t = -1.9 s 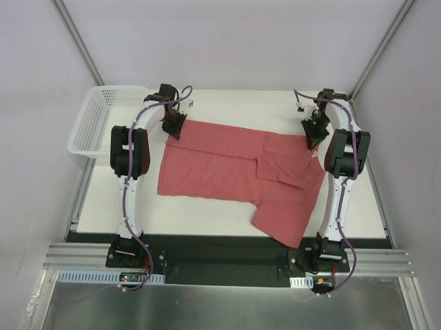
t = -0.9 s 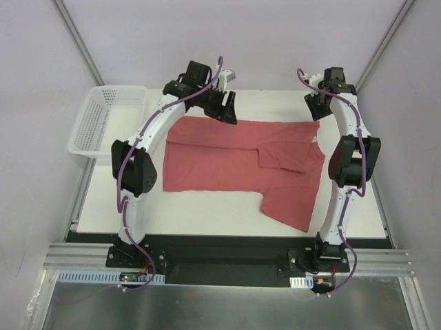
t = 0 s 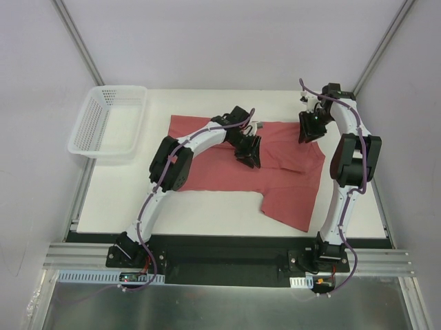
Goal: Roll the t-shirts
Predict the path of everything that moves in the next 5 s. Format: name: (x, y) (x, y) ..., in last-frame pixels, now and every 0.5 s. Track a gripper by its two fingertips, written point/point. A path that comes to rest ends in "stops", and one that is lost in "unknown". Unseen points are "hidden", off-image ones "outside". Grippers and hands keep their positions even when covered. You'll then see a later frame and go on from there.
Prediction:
robot's left gripper: (255, 166)/(261, 166) (259, 163)/(264, 163) (263, 163)/(264, 163) (255, 164)/(255, 164) (244, 160)/(251, 159) (209, 144)/(220, 148) (179, 155)/(193, 159) (175, 153)/(190, 158) (174, 154)/(189, 159) (160, 175)/(175, 177) (160, 184)/(172, 183)
robot's right gripper: (300, 142)/(306, 142) (300, 144)/(305, 144) (300, 146)/(306, 145) (301, 151)/(306, 150) (303, 153)/(309, 151) (312, 221)/(314, 203) (308, 234)/(306, 222) (306, 240)/(303, 229) (305, 234)/(304, 230) (306, 209)/(306, 209) (303, 219)/(303, 219)

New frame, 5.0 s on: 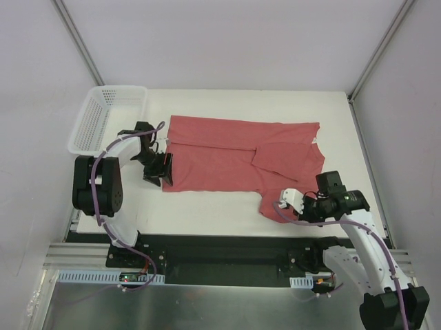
red t-shirt: (248, 162) (247, 161) (246, 159) (249, 149) (247, 144) (245, 143) (243, 141) stops
robot's left gripper: (161, 185)/(172, 184) (164, 189)/(169, 189) (167, 183)/(168, 183) (168, 153)/(169, 153) (169, 142)/(169, 142) (164, 143)/(165, 143) (166, 139)/(166, 139) (166, 131)/(167, 131) (154, 127)/(166, 127) (158, 130)/(167, 130) (160, 142)/(165, 142)
robot's right gripper: (303, 219)/(303, 219) (302, 215)/(302, 215) (315, 195)/(315, 195) (334, 160)/(334, 160) (331, 136)/(331, 136) (325, 128)/(325, 128) (320, 125)/(320, 125) (316, 121)/(316, 121) (307, 119)/(318, 111) (299, 143)/(314, 133) (299, 166)/(311, 157)

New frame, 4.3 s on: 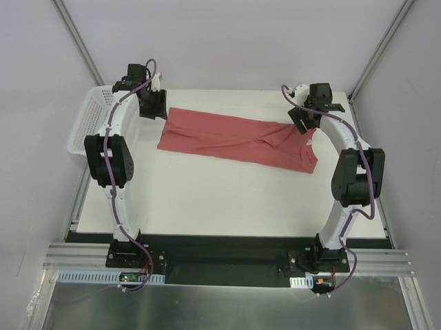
red t-shirt: (241, 139) (241, 139) (241, 141) (241, 155) (241, 164) (241, 164) (241, 164) (239, 162) stops
robot's left gripper: (156, 118)/(166, 118) (158, 139)/(167, 140) (163, 154)/(164, 154) (159, 187)/(163, 187) (159, 154)/(168, 158) (165, 160)/(171, 165) (168, 170)/(169, 171) (164, 162)/(164, 162) stops
robot's right gripper: (302, 128)/(318, 118) (298, 163)/(311, 153) (307, 170)/(310, 168) (312, 184)/(318, 177) (305, 155)/(315, 145) (299, 155)/(310, 147) (296, 156)/(307, 148) (291, 157)/(300, 148) (275, 161)/(280, 152) (277, 162)/(279, 158) (272, 148)/(272, 147)

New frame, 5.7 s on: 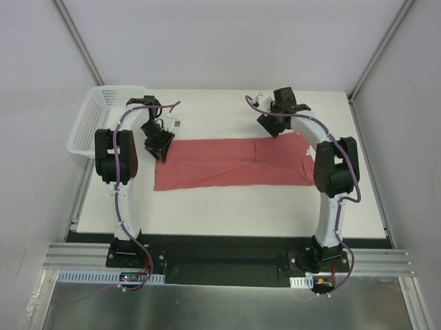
red t-shirt: (238, 162) (233, 159) (227, 156) (227, 154) (228, 153) (226, 159) (222, 169) (223, 171) (228, 168) (231, 167) (232, 169)
robot's left gripper: (159, 159)/(164, 161) (171, 167)/(171, 167) (164, 186)/(165, 187) (170, 181)/(174, 186) (164, 194)/(167, 201) (172, 208)/(172, 209) (206, 225)/(206, 229) (214, 212)/(214, 214) (223, 211)/(223, 212) (247, 201)/(247, 201) (231, 173)/(234, 179)
robot's right gripper: (271, 133)/(280, 124) (293, 160)/(293, 160) (286, 140)/(286, 140) (287, 129)/(287, 129) (295, 148)/(296, 148) (283, 146)/(284, 145) (269, 140)/(269, 140) (267, 120)/(267, 120) (279, 135)/(279, 135) (293, 131)/(294, 131) (259, 130)/(259, 130)

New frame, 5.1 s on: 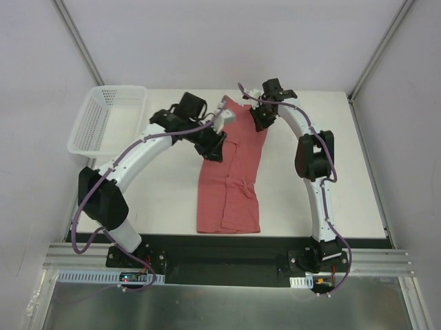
red t-shirt: (232, 169) (237, 162) (243, 156) (243, 157) (243, 157) (243, 157) (243, 157) (243, 156) (244, 151) (243, 140) (243, 140)
robot's left gripper: (219, 156)/(223, 161) (198, 148)/(204, 152) (190, 156)/(201, 160) (196, 182)/(207, 180) (201, 203)/(210, 201) (205, 212)/(213, 210) (210, 214)/(215, 212) (213, 212)/(214, 212) (217, 198)/(218, 198) (214, 174)/(214, 174) (209, 167)/(214, 167)
robot's right gripper: (258, 131)/(258, 131) (257, 125)/(257, 125) (261, 121)/(265, 111) (275, 157)/(291, 153) (266, 219)/(278, 224) (264, 216)/(273, 222) (264, 217)/(271, 220) (269, 216)/(269, 216) (270, 205)/(270, 205) (270, 182)/(270, 182) (268, 173)/(271, 174)

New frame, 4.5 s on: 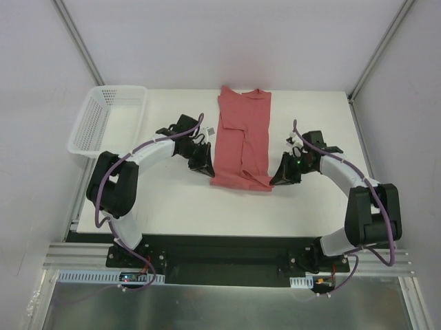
robot's left gripper: (214, 175)/(214, 175) (210, 169)/(213, 169) (210, 167)/(211, 167) (213, 180)/(213, 180) (215, 160)/(215, 160) (205, 161)/(211, 169) (216, 172)/(216, 185) (222, 183)/(221, 186) (226, 177)/(226, 177) (225, 178)/(225, 178) (217, 173)/(220, 179)
robot's right gripper: (271, 183)/(271, 183) (269, 173)/(270, 174) (271, 166)/(275, 165) (262, 185)/(263, 184) (261, 162)/(262, 161) (273, 165)/(290, 153) (288, 137)/(309, 129) (290, 150)/(310, 139) (271, 189)/(280, 167) (257, 200)/(259, 177) (252, 182)/(252, 177)

